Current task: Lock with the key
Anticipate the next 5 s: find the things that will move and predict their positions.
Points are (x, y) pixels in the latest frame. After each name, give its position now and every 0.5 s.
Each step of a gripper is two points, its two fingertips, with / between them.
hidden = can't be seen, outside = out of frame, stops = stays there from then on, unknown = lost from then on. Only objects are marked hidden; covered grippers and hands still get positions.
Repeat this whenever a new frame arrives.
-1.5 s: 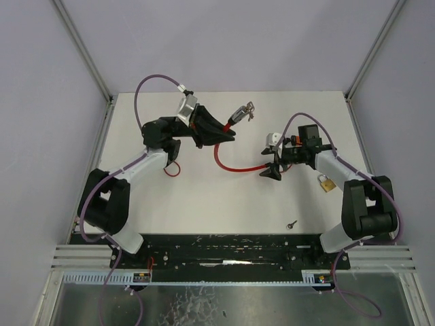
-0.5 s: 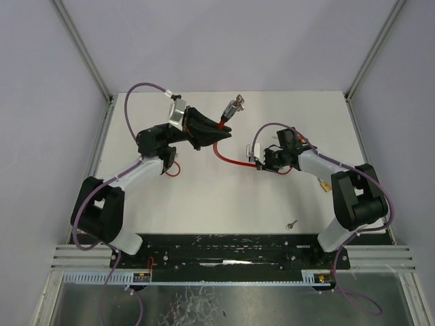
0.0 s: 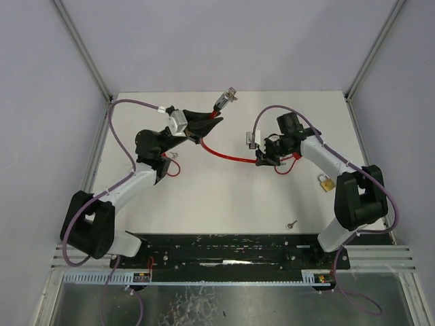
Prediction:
red cable lock with keys: (226, 133) (227, 136) (229, 139) (233, 142) (240, 145) (242, 145) (241, 144) (242, 140) (249, 128) (255, 115) (264, 115)
robot's left gripper: (222, 114)/(223, 116) (222, 121)/(223, 123) (222, 114)/(223, 116) (232, 127)/(232, 129) (240, 140)/(240, 142) (240, 137)/(240, 139) (235, 133)/(236, 135) (233, 120)/(233, 122) (230, 91)/(230, 94) (241, 78)/(241, 82) (271, 99)/(270, 102)
robot's right gripper: (256, 164)/(256, 162) (251, 173)/(251, 172) (245, 171)/(246, 171) (242, 160)/(242, 160) (249, 144)/(249, 145) (249, 146)/(249, 146) (254, 160)/(255, 160) (251, 166)/(254, 166) (267, 143)/(272, 136) (276, 154)/(277, 126) (274, 154)/(271, 134)

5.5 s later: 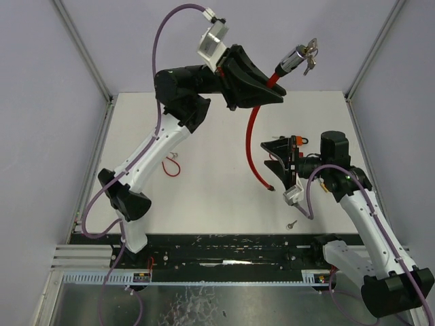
red cable lock with keys: (275, 108) (281, 101) (281, 103) (281, 109) (278, 114) (275, 118) (256, 124) (241, 133) (233, 149) (233, 157) (235, 159)
robot's left gripper: (282, 89)/(280, 92) (291, 85)/(290, 88) (295, 83)/(294, 85) (299, 89)/(298, 90) (301, 91)/(300, 92) (294, 89)/(294, 90) (267, 97)/(267, 98) (242, 129)/(242, 131) (226, 140)/(226, 143) (228, 149)/(228, 151) (230, 151)/(230, 153)
robot's right gripper: (264, 162)/(261, 146) (255, 165)/(255, 158) (251, 165)/(252, 166) (246, 181)/(243, 175) (240, 192)/(234, 186) (236, 189)/(235, 189) (240, 194)/(240, 192) (248, 174)/(248, 172) (244, 171)/(244, 170) (248, 167)/(248, 166) (248, 167)/(248, 166)

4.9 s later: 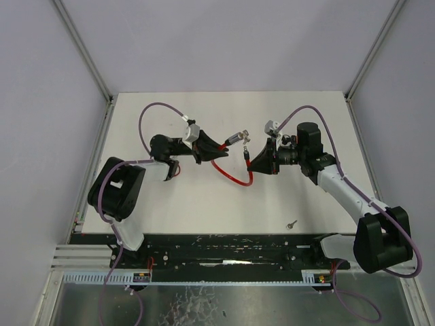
red cable lock with keys: (235, 159) (238, 160) (238, 160) (237, 159) (237, 154) (236, 150) (235, 149) (235, 149) (235, 149) (237, 152) (239, 149)
robot's left gripper: (229, 150)/(229, 153) (235, 151)/(235, 153) (234, 152)/(234, 154) (234, 153)/(234, 155) (235, 145)/(235, 147) (235, 144)/(236, 145) (236, 143)/(236, 145) (236, 144)/(236, 145) (235, 144)/(236, 145) (236, 145)/(236, 146) (236, 141)/(236, 143)
robot's right gripper: (248, 167)/(248, 166) (248, 167)/(248, 166) (248, 168)/(248, 167) (248, 168)/(248, 167) (251, 167)/(252, 165) (253, 158)/(254, 157) (251, 155)/(251, 154) (249, 156)/(250, 155) (249, 158)/(250, 156) (248, 162)/(250, 159) (246, 162)/(248, 160)

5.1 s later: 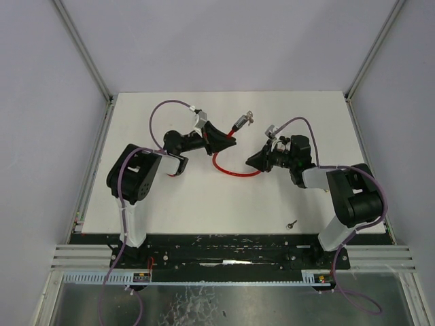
red cable lock with keys: (239, 148) (229, 130) (223, 95) (226, 74) (230, 66) (234, 66) (234, 68) (223, 63) (209, 57) (232, 60) (275, 73)
robot's left gripper: (234, 138)/(235, 140) (222, 116)/(223, 117) (218, 58)/(219, 59) (208, 28)/(209, 28) outside outside outside outside outside (235, 32)/(236, 34) (281, 66)/(281, 70)
robot's right gripper: (246, 162)/(248, 159) (249, 154)/(250, 152) (253, 124)/(254, 121) (268, 101)/(267, 101) (282, 96)/(276, 98) (282, 103)/(275, 108) (278, 107)/(272, 114) (281, 111)/(283, 117) (272, 121)/(274, 111) (268, 129)/(265, 135) (255, 126)/(252, 142)

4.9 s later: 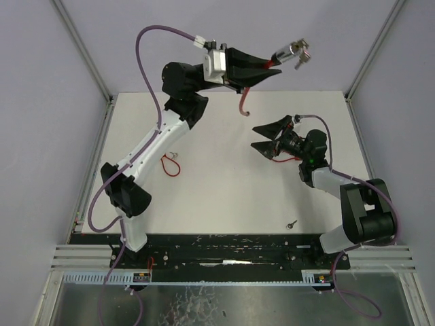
red cable lock with keys: (275, 70) (279, 90) (273, 97) (276, 109) (280, 121) (278, 129) (272, 134) (267, 136) (265, 134) (265, 126) (259, 124)
robot's left gripper: (276, 60)/(276, 64) (280, 81)/(280, 85) (279, 79)/(279, 83) (287, 90)/(287, 94) (286, 111)/(286, 115) (277, 125)/(276, 129) (272, 130)/(272, 134) (268, 135)/(267, 139) (265, 139)/(265, 144) (248, 108)/(248, 112) (251, 98)/(252, 100)
robot's right gripper: (254, 128)/(252, 142) (273, 117)/(267, 131) (265, 125)/(259, 141) (261, 129)/(256, 146) (263, 125)/(257, 140) (266, 125)/(262, 132) (272, 121)/(269, 129) (276, 120)/(273, 127) (279, 122)/(278, 123) (281, 120)/(281, 120) (286, 130)/(287, 129)

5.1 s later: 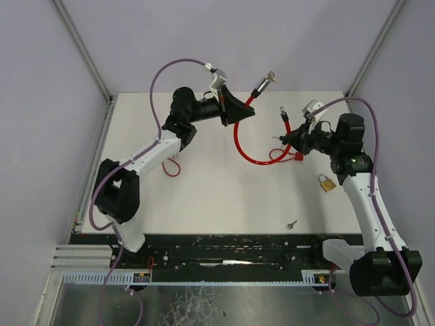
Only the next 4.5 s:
red cable lock with keys: (258, 124) (251, 141) (251, 143) (251, 144) (251, 145) (250, 146) (250, 150) (252, 154) (255, 155) (256, 156)
robot's left gripper: (253, 108)/(253, 109) (244, 130)/(244, 132) (243, 134)/(244, 136) (244, 133)/(244, 135) (246, 135)/(246, 137) (244, 137)/(245, 139) (243, 141)/(244, 144) (245, 147)/(245, 149) (248, 148)/(248, 150) (249, 146)/(249, 148)
robot's right gripper: (283, 136)/(285, 135) (270, 150)/(271, 148) (269, 150)/(270, 149) (269, 150)/(270, 149) (269, 150)/(270, 148) (268, 153)/(268, 152) (265, 154)/(266, 153) (266, 163)/(267, 162) stops

